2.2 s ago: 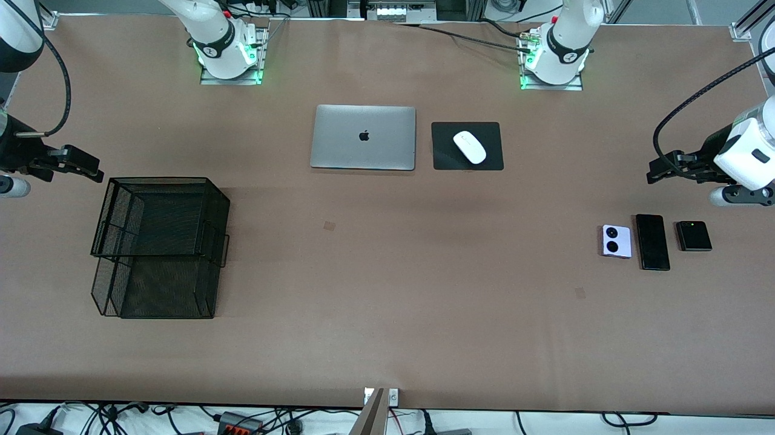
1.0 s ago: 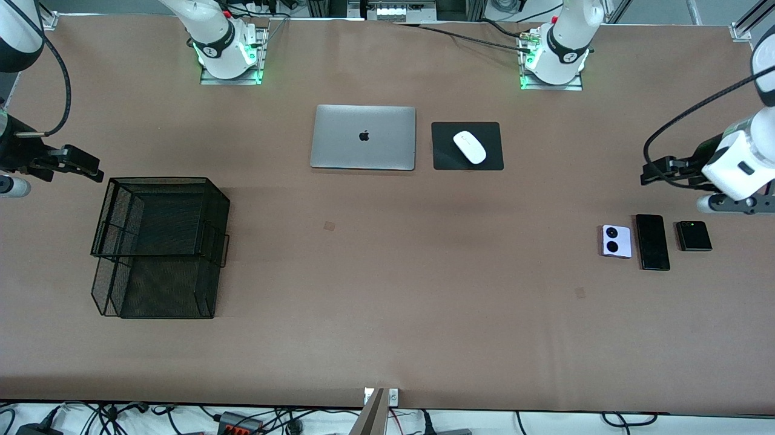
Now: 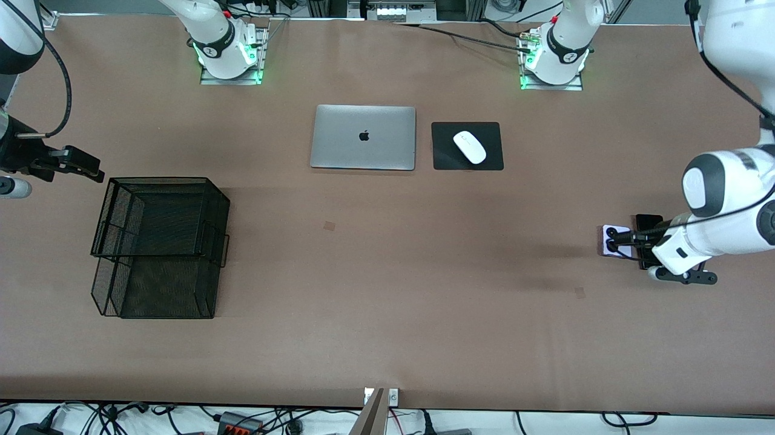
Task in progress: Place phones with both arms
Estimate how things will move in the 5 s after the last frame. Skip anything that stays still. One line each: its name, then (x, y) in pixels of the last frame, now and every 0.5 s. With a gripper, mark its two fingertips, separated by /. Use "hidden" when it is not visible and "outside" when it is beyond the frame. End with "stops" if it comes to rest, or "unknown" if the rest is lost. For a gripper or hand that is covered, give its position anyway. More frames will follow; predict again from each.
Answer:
lavender folded flip phone: (616, 242) (616, 242) (616, 242) (616, 242) (616, 242) (616, 242) (604, 240) (573, 234) (536, 230) (458, 237) (380, 243)
robot's left gripper: (615, 243)/(650, 246) (606, 247)/(638, 253) (607, 248)/(638, 255) (604, 247)/(634, 254) (602, 246)/(632, 253) (601, 246)/(629, 253) (602, 246)/(627, 254) (583, 245)/(609, 250) (518, 239)/(546, 240) (429, 245)/(455, 236) (373, 261)/(394, 244)

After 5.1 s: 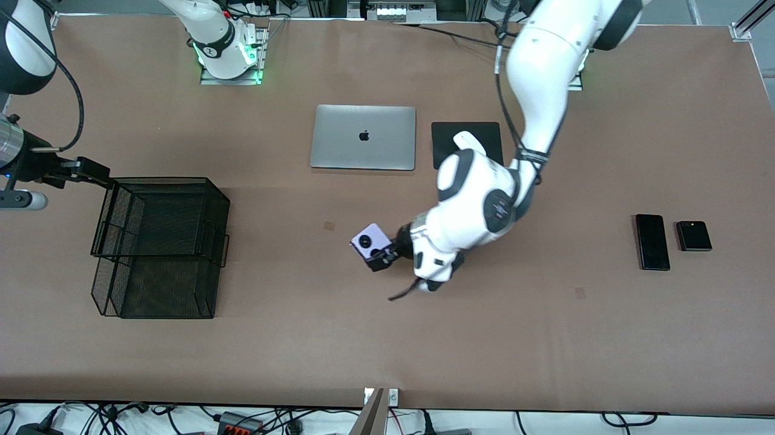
lavender folded flip phone: (372, 244) (351, 248) hidden hidden hidden (352, 239) (352, 239) (352, 239) (352, 239) (352, 239) hidden
robot's left gripper: (367, 262)/(388, 245) (345, 263)/(368, 249) (328, 254)/(355, 248) (336, 244)/(364, 244) (337, 242)/(364, 245) (334, 239)/(366, 242) (340, 252)/(373, 254) (407, 271)/(442, 270) (497, 259)/(530, 260) (567, 249)/(599, 253) (613, 243)/(647, 250)
robot's right gripper: (64, 182)/(109, 183) (93, 195)/(135, 194) (133, 213)/(175, 208) (134, 213)/(175, 209) (145, 215)/(185, 210) (150, 216)/(190, 211) (156, 216)/(196, 211) (194, 227)/(232, 220) (266, 238)/(301, 229) (315, 250)/(347, 240) (335, 251)/(365, 241)

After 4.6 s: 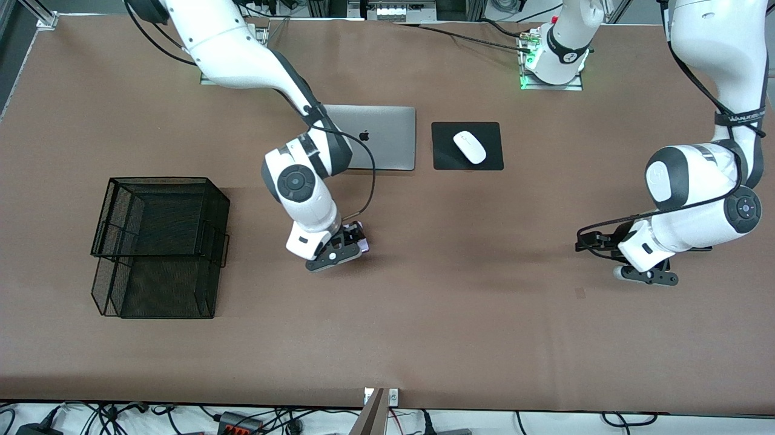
lavender folded flip phone: (352, 239) hidden hidden hidden hidden (284, 245) (224, 229) (172, 216) (142, 213) (133, 215) (133, 218)
long black smartphone: (651, 242) (651, 242) (651, 242) (651, 242) (651, 242) (651, 242) (651, 242) (652, 242) (652, 243) (631, 241) (601, 237)
robot's left gripper: (577, 248)/(610, 253) (623, 240)/(656, 246) (626, 239)/(657, 243) (633, 241)/(663, 247) (642, 241)/(672, 248) (638, 240)/(666, 248) (640, 240)/(669, 246) (637, 239)/(664, 246) (639, 240)/(664, 247) (640, 240)/(663, 248) (619, 236)/(641, 242)
robot's right gripper: (322, 253)/(353, 242) (335, 250)/(365, 240) (336, 249)/(366, 239) (337, 248)/(365, 238) (336, 246)/(362, 238) (265, 247)/(297, 244) (185, 230)/(219, 233) (158, 216)/(190, 221) (128, 213)/(159, 218) (111, 217)/(142, 220) (101, 226)/(138, 229)

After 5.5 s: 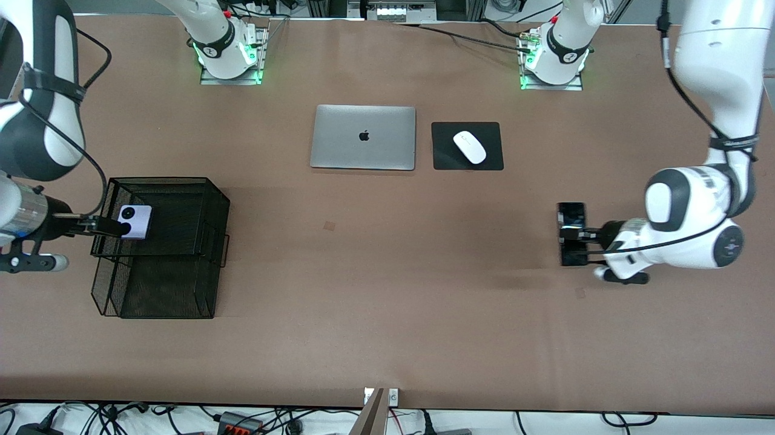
long black smartphone: (573, 234) (482, 237) (414, 251) (356, 261) (346, 255) (347, 249) (352, 249) stops
robot's left gripper: (559, 233)/(582, 236) (465, 236)/(489, 234) (388, 257)/(410, 250) (341, 263)/(364, 257) (332, 255)/(357, 258) (330, 241)/(354, 248) (339, 246)/(364, 253) (345, 256)/(376, 264) (430, 279)/(464, 283) (515, 262)/(549, 262) (587, 251)/(619, 249)
robot's right gripper: (75, 229)/(118, 230) (96, 229)/(139, 231) (110, 236)/(153, 237) (171, 247)/(210, 244) (182, 248)/(220, 245) (200, 247)/(237, 243) (205, 247)/(242, 242) (208, 247)/(244, 242) (221, 251)/(257, 245) (284, 258)/(318, 250) (314, 254)/(347, 246)

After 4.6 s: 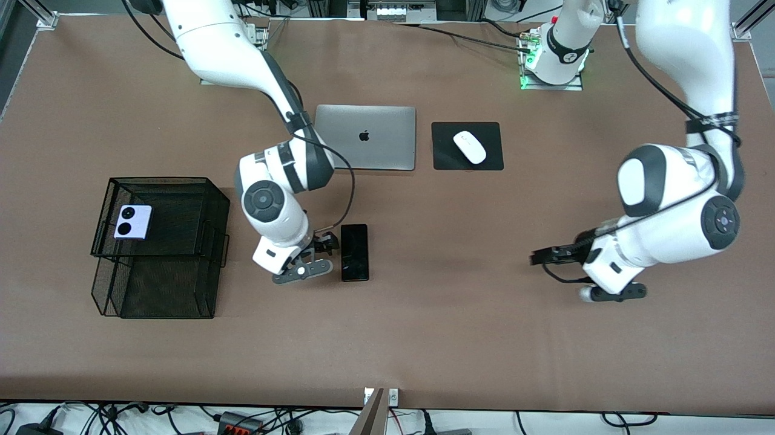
long black smartphone: (355, 253) (355, 253) (355, 253) (355, 253) (355, 253) (355, 253) (355, 253) (349, 255) (310, 266) (245, 265) (210, 244)
small black folded flip phone: hidden (694, 236) (694, 236) (694, 236) (694, 236) (694, 236) (694, 236) (694, 236) (694, 236) (684, 235) (647, 233)
robot's left gripper: (531, 260)/(565, 259) (607, 249)/(638, 248) (649, 239)/(682, 245) (660, 238)/(692, 247) (681, 233)/(713, 240) (690, 236)/(722, 242) (684, 238)/(715, 242) (684, 237)/(715, 241) (680, 236)/(711, 240) (681, 237)/(706, 240) (658, 236)/(683, 238)
robot's right gripper: (293, 258)/(326, 249) (322, 251)/(354, 244) (332, 250)/(363, 244) (333, 251)/(365, 246) (336, 251)/(367, 247) (335, 250)/(366, 247) (335, 250)/(366, 247) (341, 250)/(366, 247) (295, 264)/(323, 265) (217, 256)/(249, 259) (159, 222)/(192, 222)

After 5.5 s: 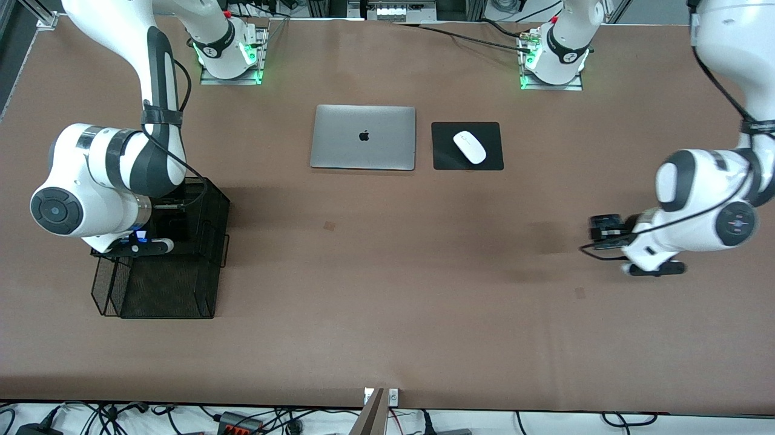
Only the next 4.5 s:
small black folded flip phone: (607, 231) (522, 231) (437, 238) (397, 241) (361, 244) (356, 246) stops
robot's left gripper: (592, 234)/(619, 233) (504, 234)/(532, 231) (419, 245)/(446, 239) (368, 259)/(394, 255) (344, 242)/(371, 246) (338, 239)/(364, 243) (335, 240)/(368, 245) (353, 256)/(386, 259) (420, 273)/(455, 277) (527, 254)/(564, 255)
robot's right gripper: (155, 202)/(186, 202) (155, 206)/(186, 206) (154, 210)/(189, 209) (149, 219)/(188, 217) (152, 230)/(191, 228) (155, 232)/(194, 230) (156, 235)/(195, 233) (172, 237)/(210, 235) (200, 242)/(238, 236) (274, 248)/(309, 240)

